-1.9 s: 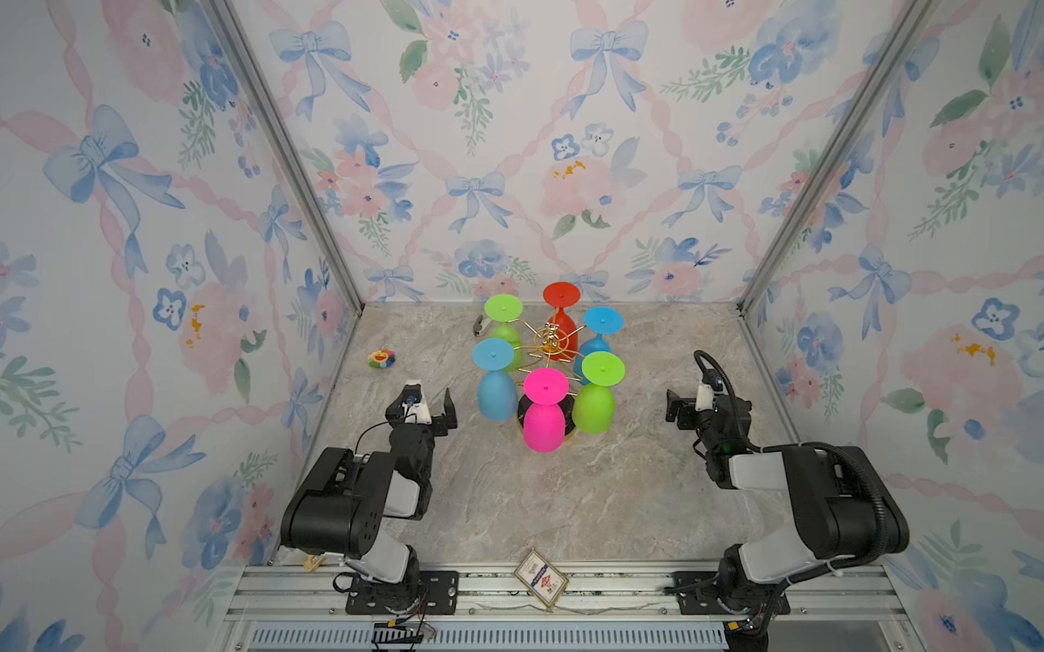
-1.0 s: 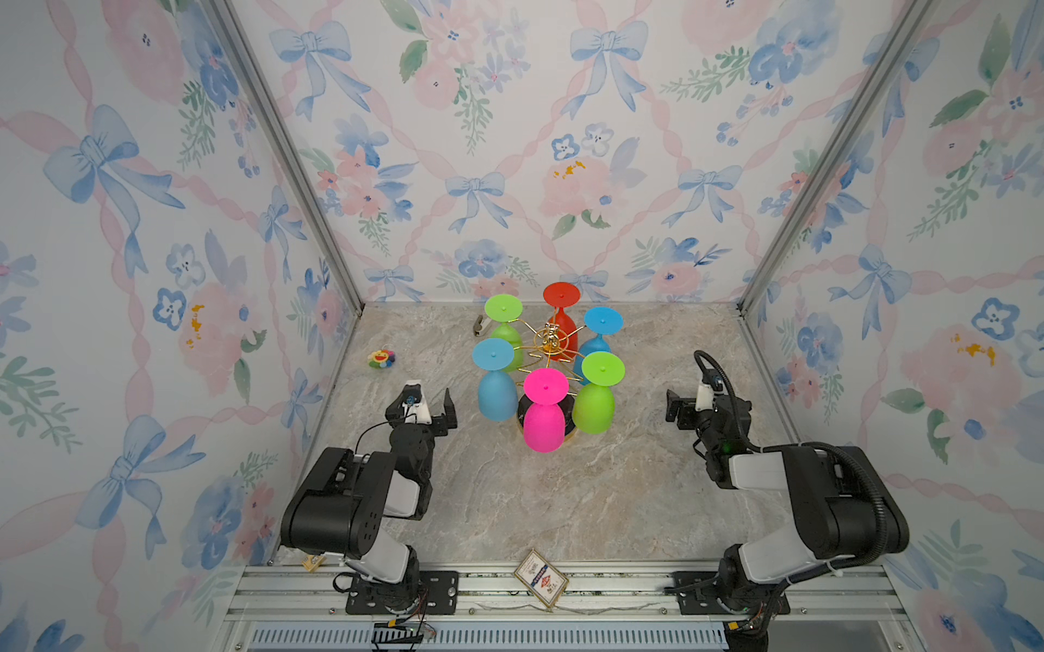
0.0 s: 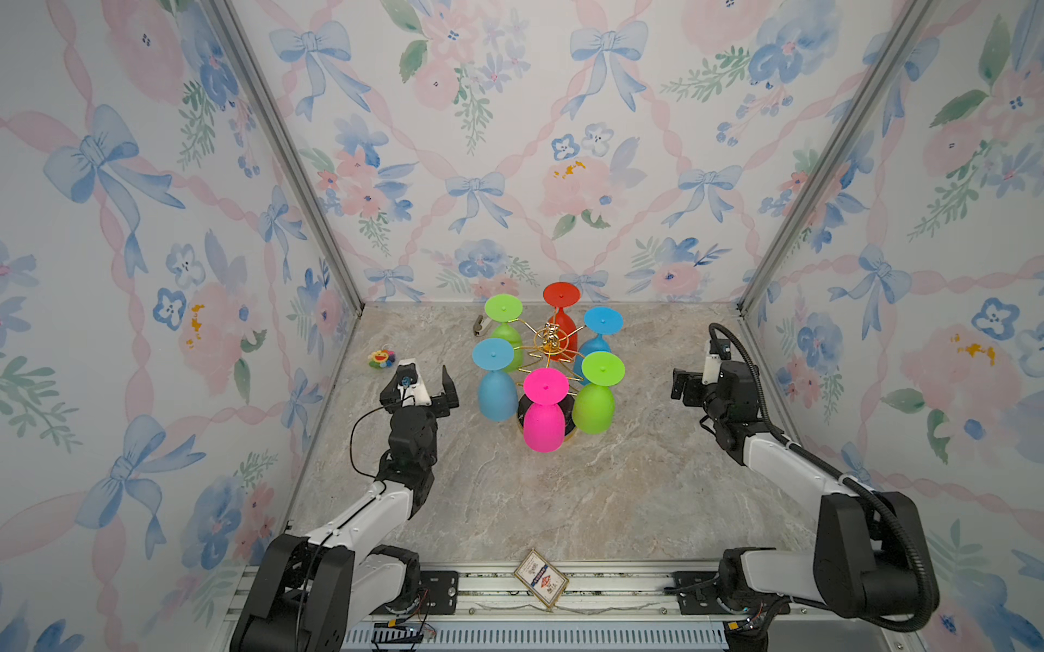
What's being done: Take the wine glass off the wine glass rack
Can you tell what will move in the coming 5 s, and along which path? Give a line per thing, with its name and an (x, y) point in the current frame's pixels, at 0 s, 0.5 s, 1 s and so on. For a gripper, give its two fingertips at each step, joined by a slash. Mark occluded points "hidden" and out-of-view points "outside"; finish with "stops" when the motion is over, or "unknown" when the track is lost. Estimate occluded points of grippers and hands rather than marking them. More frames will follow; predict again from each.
robot's left gripper: (399, 375)/(444, 369) (420, 358)/(465, 353) (448, 360)/(489, 359) (436, 364)/(479, 362) (442, 358)/(485, 360) (451, 357)/(492, 363) stops
robot's right gripper: (674, 371)/(715, 373) (688, 357)/(730, 366) (669, 365)/(703, 377) (652, 359)/(677, 370) (644, 358)/(658, 370) (627, 360)/(634, 367) (618, 363)/(621, 367) (620, 362)/(620, 363) (620, 361)/(620, 362) (612, 361)/(612, 362) (603, 357)/(603, 358)

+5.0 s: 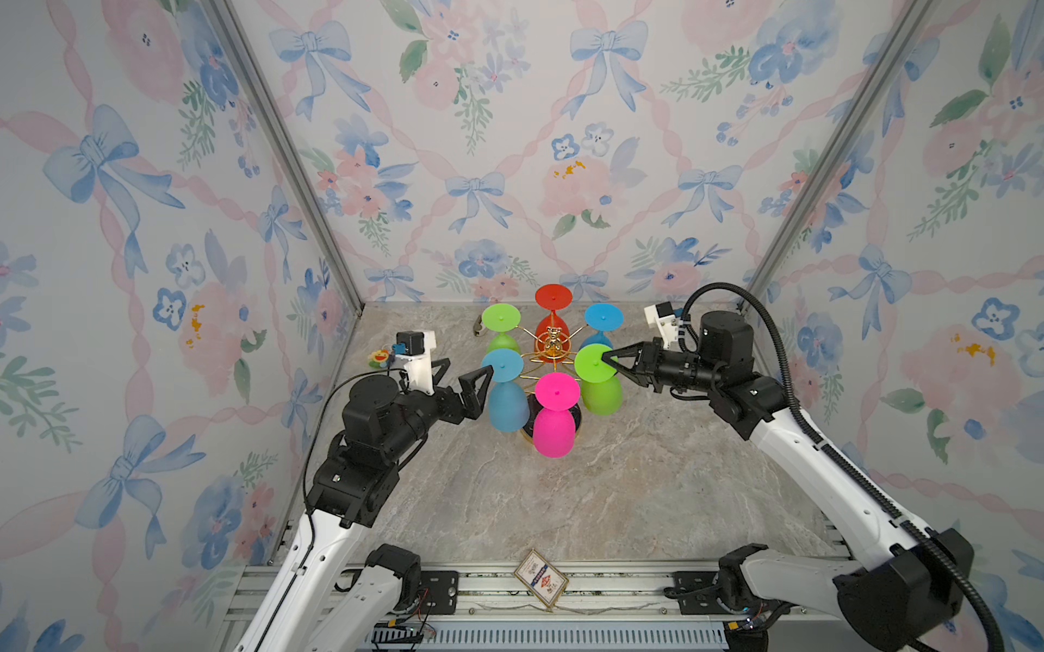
green wine glass: (599, 380) (590, 381) (586, 375) (587, 370) (584, 361) (579, 356) (577, 349) (576, 346) (580, 349) (584, 353) (575, 362)
green wine glass: (502, 341) (498, 339) (491, 339) (488, 339) (482, 341) stops
red wine glass: (553, 324) (548, 323) (539, 320) (535, 319) (529, 319) (524, 318) (520, 317) stops
blue wine glass: (597, 344) (594, 342) (586, 337) (582, 335) (575, 331) (570, 329) stops
gold wire wine glass rack: (551, 380) (546, 378) (541, 377) (539, 376) (534, 375) stops
robot's right gripper: (603, 357)/(603, 358) (595, 359)/(596, 359) (592, 348)/(592, 349) (592, 345)/(592, 346) (584, 343)/(584, 343) (584, 335)/(584, 336) (580, 329)/(581, 330) (578, 328)/(578, 328) (579, 330)/(579, 331) (588, 329)/(588, 330) (574, 337)/(574, 338)

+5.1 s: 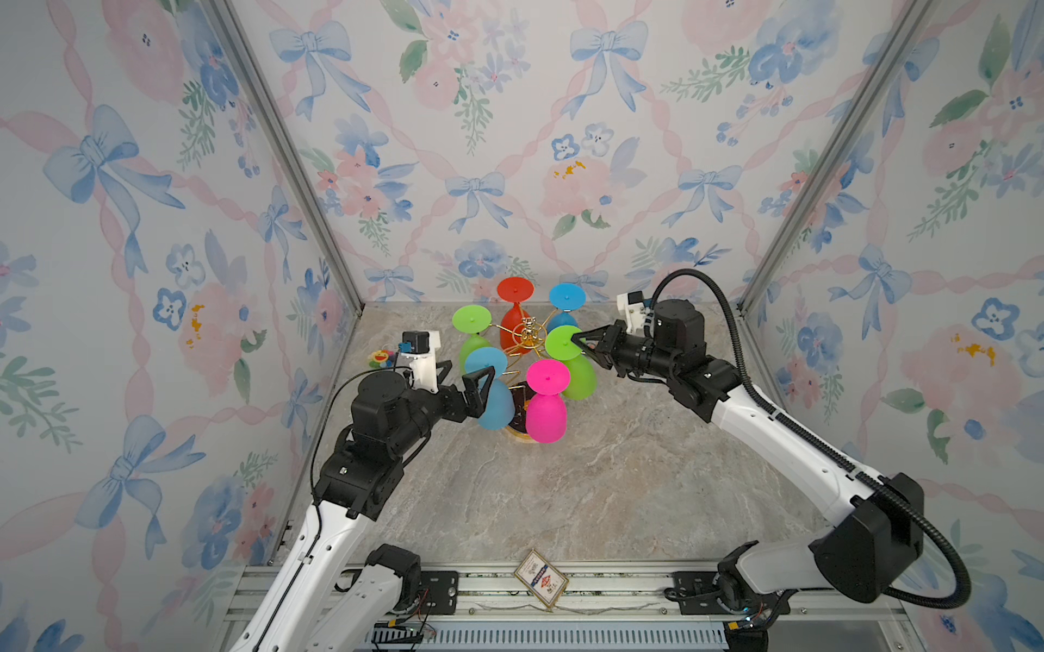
green wine glass: (573, 363) (576, 362) (594, 365) (656, 363) (660, 358) (651, 357) (644, 360) (643, 363) (633, 360) (654, 373) (643, 383)
robot's left gripper: (451, 364)/(492, 370) (451, 364)/(492, 370) (458, 356)/(498, 363) (523, 356)/(558, 374) (599, 365)/(627, 391) (628, 375)/(641, 396) (634, 389)/(638, 398) (632, 394)/(633, 395) (625, 394)/(625, 396) (646, 428)/(647, 431) (639, 438)/(640, 441)
robot's right gripper: (573, 338)/(573, 339) (577, 337)/(578, 338) (599, 343)/(600, 343) (658, 360)/(659, 360) (660, 374)/(661, 374) (652, 379)/(653, 378) (651, 379)/(651, 378) (651, 380)/(652, 378) (658, 387)/(668, 365) (715, 334)/(739, 337) (711, 330)/(728, 347)

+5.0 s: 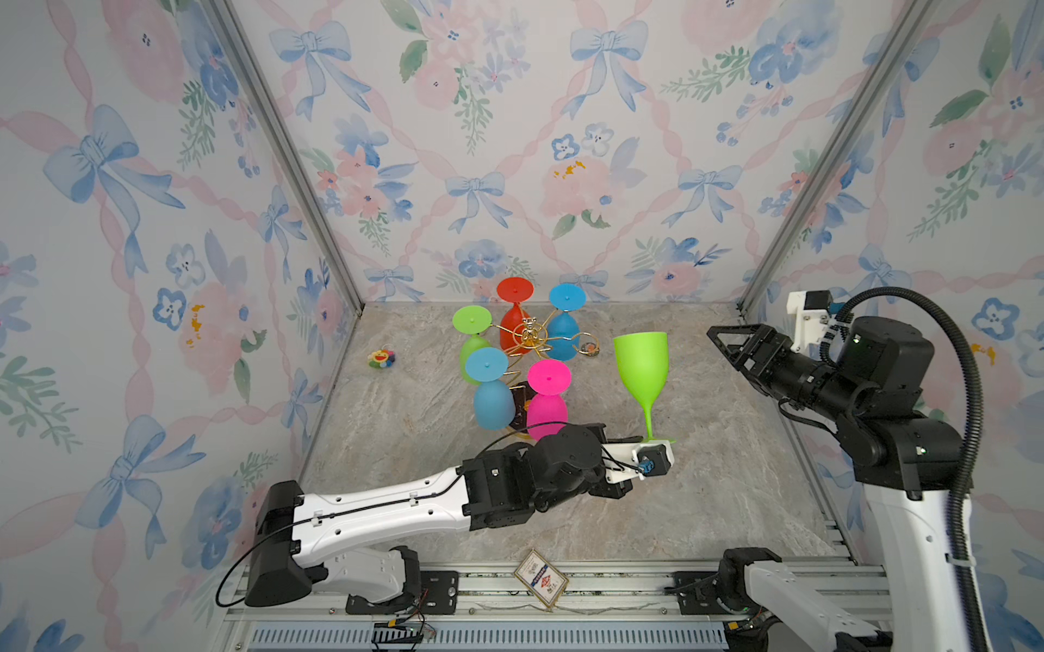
green wine glass: (643, 383) (644, 409) (630, 425) (625, 434) (621, 436) (615, 438) (611, 441) (609, 447) (621, 438) (648, 413) (668, 382)
robot's left gripper: (639, 438)/(640, 441) (626, 457)/(626, 459) (606, 466)/(606, 468) (595, 470)/(595, 471) (587, 473)/(586, 474) (581, 470)/(580, 471) (575, 470)/(574, 471) (575, 468)/(570, 473) (573, 468)/(563, 480) (591, 449)/(594, 480) (595, 404)/(638, 454)
robot's right gripper: (711, 330)/(728, 347) (696, 347)/(711, 366) (688, 374)/(701, 390) (660, 397)/(671, 407) (652, 408)/(661, 415) (644, 422)/(654, 428) (645, 433)/(647, 434) (645, 441)/(646, 442) (656, 435)/(656, 435) (689, 411)/(690, 411) (718, 381)/(719, 381)

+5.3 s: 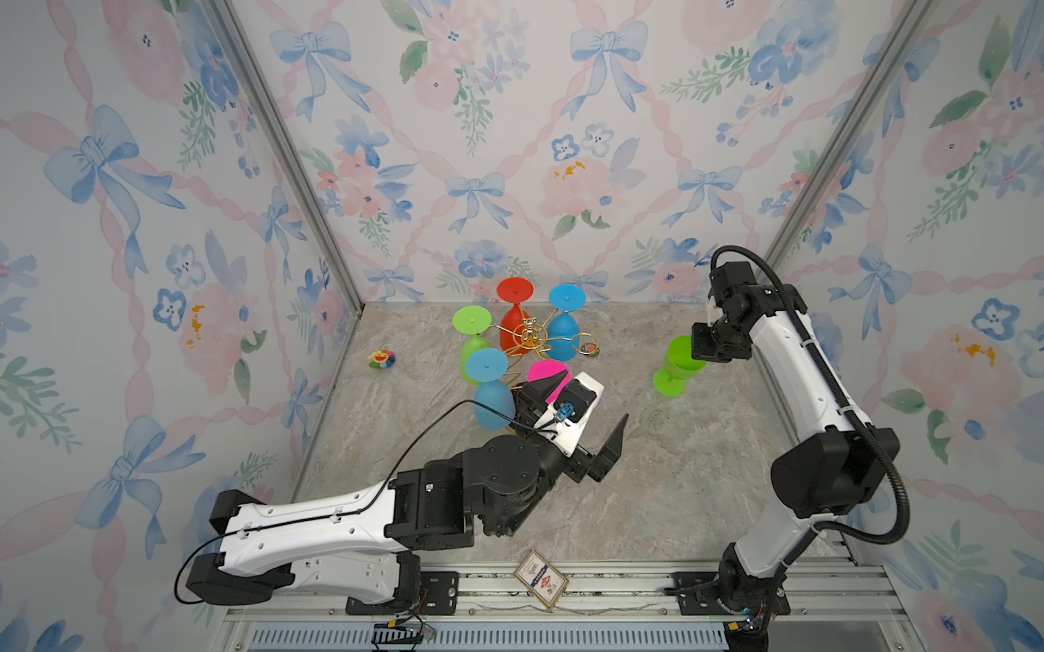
green wine glass: (680, 363) (670, 344) (663, 333) stops
robot's left gripper: (567, 374)/(624, 415) (509, 355)/(567, 373) (506, 352)/(560, 366) (506, 351)/(561, 365) (507, 351)/(562, 366) (506, 350)/(561, 365) (513, 352)/(567, 368) (495, 345)/(546, 357) (490, 342)/(536, 354) (493, 360)/(533, 371) (486, 358)/(527, 368)
robot's right gripper: (706, 356)/(707, 356) (695, 330)/(696, 330) (688, 327)/(689, 327) (684, 332)/(685, 332) (680, 332)/(685, 333) (673, 325)/(681, 327) (677, 316)/(695, 321) (668, 328)/(684, 334) (598, 371)/(606, 373) (579, 376)/(585, 377) (566, 380)/(571, 382)

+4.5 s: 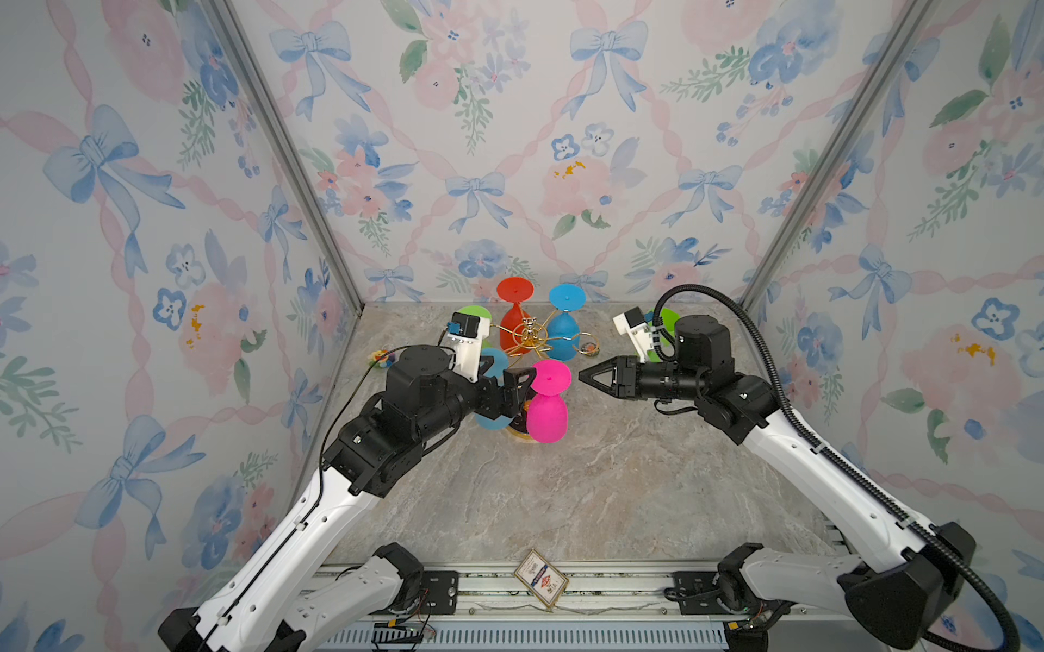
pink wine glass: (548, 404) (537, 399) (538, 407) (538, 407) (545, 403) (547, 403) (548, 403) (541, 395) (535, 390) stops
robot's right gripper: (579, 376)/(585, 377) (566, 380)/(571, 382) (563, 376)/(567, 378) (558, 376)/(562, 379) (557, 374)/(560, 376) (556, 370)/(558, 372) (553, 372)/(556, 374) (547, 374)/(548, 375) (545, 370)/(545, 370) stops

